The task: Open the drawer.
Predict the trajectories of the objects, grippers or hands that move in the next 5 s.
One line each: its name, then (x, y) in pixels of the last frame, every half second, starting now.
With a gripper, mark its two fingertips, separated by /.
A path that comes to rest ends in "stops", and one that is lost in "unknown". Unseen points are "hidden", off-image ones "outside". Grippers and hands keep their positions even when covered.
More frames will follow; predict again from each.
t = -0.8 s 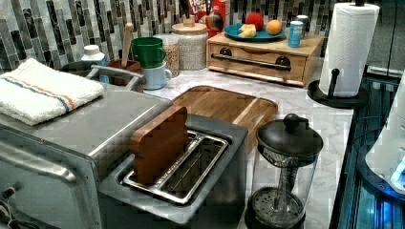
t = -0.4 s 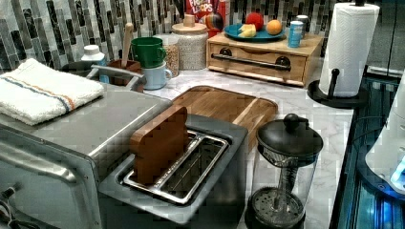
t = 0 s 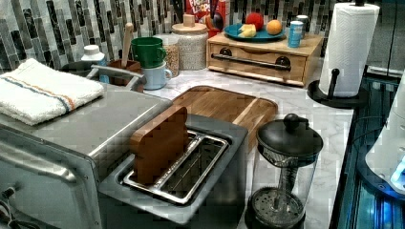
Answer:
black robot gripper: (192, 16)/(213, 18) (210, 35)/(229, 31) (228, 46)/(245, 38) (242, 43)/(257, 36) (242, 40)/(254, 33) (232, 53)/(243, 42) (236, 75)/(247, 61) (241, 76)/(251, 63) (237, 76)/(249, 64) (231, 77)/(246, 67) (216, 84)/(234, 74)

